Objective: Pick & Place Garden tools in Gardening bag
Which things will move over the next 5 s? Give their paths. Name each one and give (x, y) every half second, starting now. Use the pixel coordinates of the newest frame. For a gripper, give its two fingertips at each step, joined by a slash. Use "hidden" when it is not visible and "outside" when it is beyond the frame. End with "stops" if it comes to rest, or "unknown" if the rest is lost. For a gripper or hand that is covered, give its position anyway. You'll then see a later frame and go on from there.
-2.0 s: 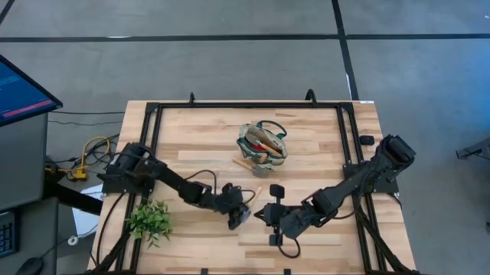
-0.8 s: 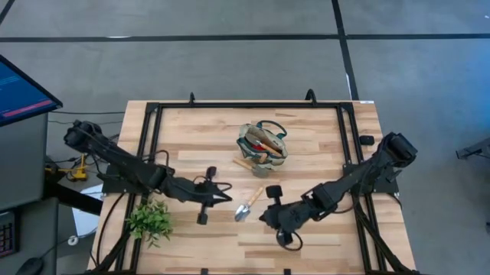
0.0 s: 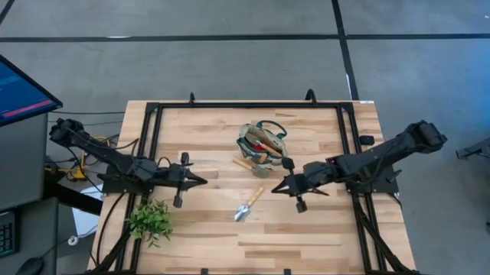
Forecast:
shiny garden trowel with wooden handle: (248, 205) (248, 205) (248, 205) (248, 205) (248, 205) (247, 205) (248, 199) (251, 180) (260, 161) (265, 147) (264, 144)
robot's left gripper: (207, 182)/(207, 182) (208, 182)/(208, 182) (208, 182)/(208, 182) (208, 182)/(208, 182) (208, 182)/(208, 182) (208, 182)/(208, 182) (208, 182)/(208, 182) (208, 182)/(208, 182) (210, 179)/(210, 179) (216, 173)/(216, 173) (218, 169)/(218, 169)
robot's right gripper: (272, 192)/(272, 192) (268, 195)/(268, 195) (262, 190)/(262, 190) (260, 194)/(259, 191) (259, 198)/(256, 191) (260, 200)/(258, 195) (261, 195)/(260, 193) (267, 179)/(267, 176) (274, 161)/(274, 158) (282, 152)/(283, 149) (282, 142)/(282, 138)

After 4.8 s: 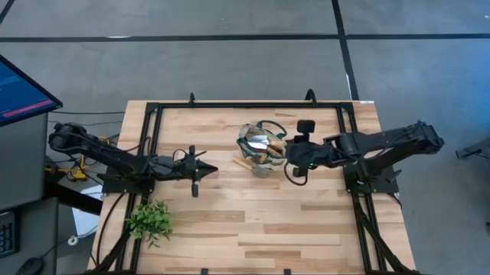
robot's left gripper: (218, 169)/(218, 169) (218, 169)/(218, 169) (218, 169)/(218, 169) (218, 169)/(218, 169) (218, 169)/(218, 169) (218, 169)/(218, 169) (218, 169)/(218, 169) (227, 165)/(227, 165) (237, 152)/(237, 152) (242, 152)/(242, 152) (241, 152)/(241, 152)
robot's right gripper: (285, 144)/(286, 141) (280, 140)/(280, 137) (274, 135)/(272, 133) (269, 135)/(268, 132) (271, 136)/(270, 133) (269, 138)/(267, 136) (268, 136)/(266, 134) (267, 137)/(265, 135) stops

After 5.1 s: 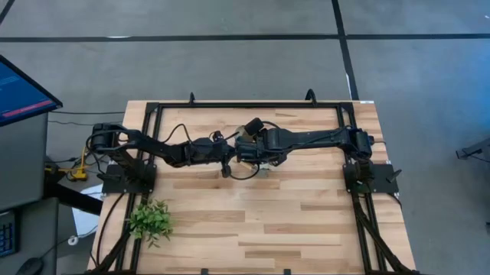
robot's right gripper: (264, 138)/(262, 135) (264, 139)/(262, 135) (266, 136)/(261, 130) (272, 130)/(272, 129) (268, 132)/(268, 132) (269, 138)/(269, 138) (269, 141)/(269, 141) (263, 139)/(263, 139) (255, 139)/(255, 139) (249, 141)/(249, 141) (248, 139)/(248, 139)

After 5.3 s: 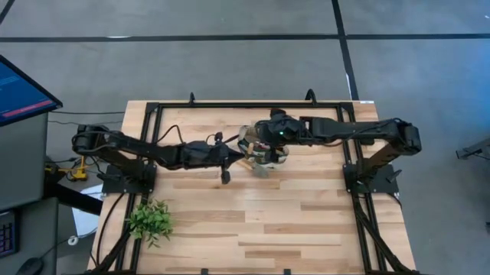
shiny garden trowel with wooden handle: (250, 150) (250, 150) (250, 149) (250, 148) (253, 144) (256, 139) stops
robot's left gripper: (245, 156)/(245, 156) (239, 153)/(239, 153) (243, 150)/(243, 150) (244, 148)/(244, 148) (247, 138)/(247, 138) (256, 137)/(257, 137) (258, 133)/(258, 133) (252, 128)/(252, 128) (234, 148)/(234, 148) (233, 177)/(233, 177) (239, 177)/(238, 178)
robot's right gripper: (257, 136)/(257, 136) (284, 133)/(284, 133) (283, 137)/(283, 137) (280, 144)/(280, 144) (275, 153)/(275, 153) (273, 157)/(273, 157) (271, 160)/(271, 160) (274, 156)/(274, 156) (275, 164)/(275, 164) (277, 166)/(277, 166) (279, 165)/(279, 165)

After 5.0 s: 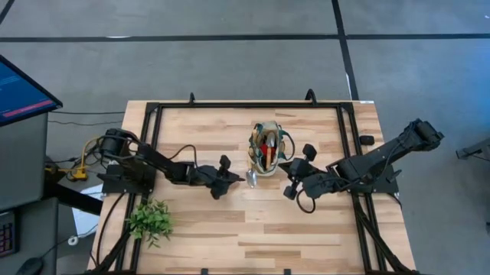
robot's left gripper: (239, 177)/(238, 178) (242, 173)/(241, 177) (248, 174)/(246, 178) (242, 175)/(240, 177) (244, 176)/(244, 177) (240, 180)/(240, 181) (246, 173)/(245, 174) (252, 179)/(251, 179) (251, 180)/(251, 180) (234, 184)/(234, 184) (229, 190)/(229, 190)

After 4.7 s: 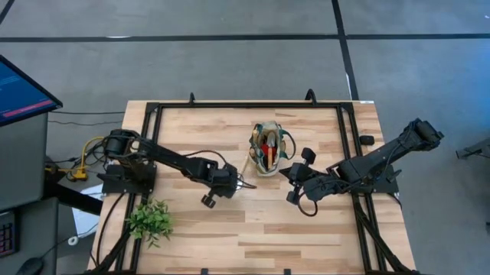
garden trowel with wooden handle: (242, 172) (243, 173) (240, 175) (236, 173) (231, 170) (229, 171) (228, 172) (226, 172) (226, 172) (229, 172) (227, 163)
robot's left gripper: (227, 191)/(227, 191) (239, 186)/(239, 186) (241, 173)/(241, 173) (240, 180)/(240, 180) (237, 173)/(237, 173) (223, 169)/(223, 169) (225, 163)/(224, 164) (230, 156)/(225, 157) (232, 159)/(228, 160) (231, 157)/(229, 157) (225, 148)/(224, 149)
robot's right gripper: (279, 171)/(279, 171) (279, 173)/(279, 173) (280, 176)/(280, 176) (279, 176)/(279, 176) (279, 176)/(279, 176) (280, 179)/(280, 179) (279, 178)/(279, 178) (279, 177)/(279, 177) (279, 174)/(279, 174) (279, 174)/(279, 174) (281, 183)/(281, 183)

